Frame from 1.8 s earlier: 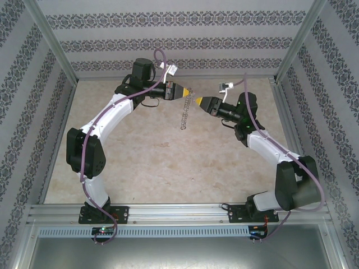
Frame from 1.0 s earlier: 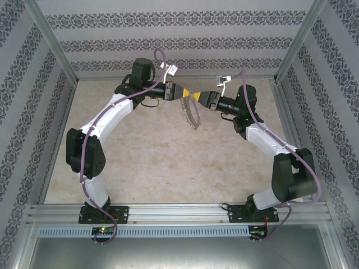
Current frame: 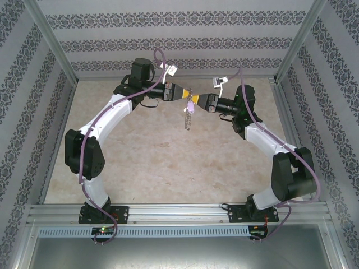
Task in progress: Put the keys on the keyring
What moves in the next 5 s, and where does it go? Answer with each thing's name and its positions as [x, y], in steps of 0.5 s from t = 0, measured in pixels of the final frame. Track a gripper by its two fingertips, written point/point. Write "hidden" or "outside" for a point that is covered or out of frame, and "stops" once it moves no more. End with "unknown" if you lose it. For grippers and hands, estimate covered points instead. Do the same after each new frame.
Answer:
robot's left gripper: [188, 94]/[188, 94] [188, 95]/[188, 95] [188, 95]/[188, 95] [188, 94]/[188, 94] [188, 93]/[188, 93] [188, 92]/[188, 92] [188, 91]/[188, 91] [187, 90]/[188, 90] [176, 88]/[181, 88] [178, 93]/[182, 93] [180, 92]/[182, 92]
robot's right gripper: [192, 99]/[192, 99] [191, 101]/[192, 101] [198, 94]/[199, 94] [193, 91]/[194, 91] [192, 89]/[193, 90] [191, 90]/[192, 90] [191, 90]/[191, 91] [191, 91]/[191, 91] [191, 93]/[191, 93] [190, 93]/[190, 93] [187, 93]/[187, 94]

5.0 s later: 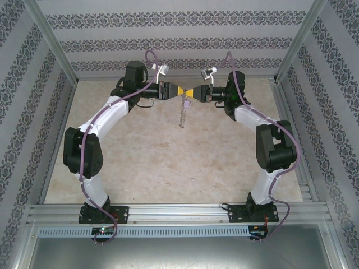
large metal keyring with small loops: [183, 109] [185, 109] [183, 114] [182, 114] [181, 115] [182, 114] [182, 113] [182, 113] [178, 114] [173, 113] [177, 112]
robot's right gripper: [187, 93]/[187, 94] [186, 94]/[186, 94] [186, 94]/[186, 94] [184, 96]/[184, 96] [184, 96]/[184, 96] [186, 94]/[186, 95] [194, 99]/[194, 100] [188, 104]/[189, 105] [186, 104]/[187, 104] [186, 104]/[186, 104] [181, 107]/[181, 107]

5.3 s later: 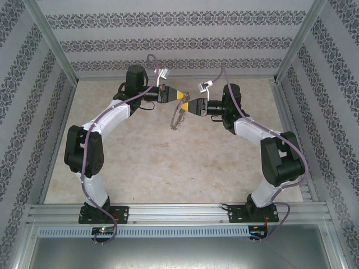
robot's left gripper: [183, 96]/[183, 96] [183, 95]/[183, 95] [183, 94]/[183, 94] [183, 93]/[183, 93] [182, 92]/[182, 92] [182, 90]/[182, 90] [181, 91]/[181, 91] [182, 93]/[182, 93] [182, 93]/[182, 93] [181, 93]/[182, 93] [176, 94]/[178, 93]
robot's right gripper: [182, 106]/[183, 107] [194, 99]/[195, 99] [186, 97]/[187, 98] [186, 94]/[187, 94] [185, 92]/[186, 93] [184, 91]/[185, 91] [182, 91]/[183, 92] [183, 89]/[184, 90] [184, 93]/[184, 93] stops

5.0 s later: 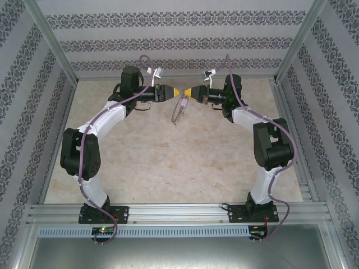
key with lilac tag: [184, 102] [183, 103] [181, 104] [181, 104] [181, 103] [182, 100] [181, 99] [180, 102] [176, 103] [177, 102] [180, 101]
robot's right gripper: [185, 93]/[185, 93] [181, 94]/[181, 94] [180, 95]/[180, 95] [180, 95]/[180, 95] [185, 95]/[186, 96] [187, 97]/[188, 99] [184, 93]/[185, 94] [183, 98]/[183, 98] [181, 101]/[181, 101] [179, 99]/[179, 99] [193, 97]/[194, 97]

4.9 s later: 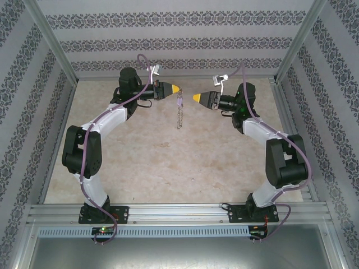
key with lilac tag: [179, 101] [182, 102] [183, 102] [182, 101] [186, 102] [187, 103] [187, 103] [186, 103] [184, 104] stops
robot's left gripper: [178, 89]/[178, 89] [179, 90]/[179, 90] [179, 90]/[179, 90] [179, 90]/[179, 90] [177, 93]/[179, 92] [177, 94]/[178, 95] [178, 97]/[180, 97] [178, 92]/[180, 93] stops
robot's right gripper: [193, 97]/[194, 98] [190, 97]/[191, 97] [184, 92]/[184, 93] [181, 92]/[181, 92] [185, 92]/[185, 92] [187, 92]/[187, 92] [187, 92]/[187, 92] [185, 93]/[185, 93] stops

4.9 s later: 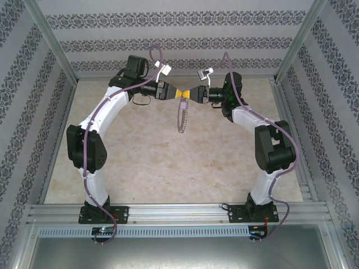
robot's right gripper: [183, 94]/[183, 94] [183, 94]/[183, 94] [183, 94]/[183, 94] [183, 94]/[183, 94] [183, 95]/[183, 95] [189, 95]/[189, 95] [191, 103]/[191, 103] [188, 104]/[188, 104] [184, 106]/[184, 106] [185, 106]/[185, 106] [191, 102]/[191, 102]

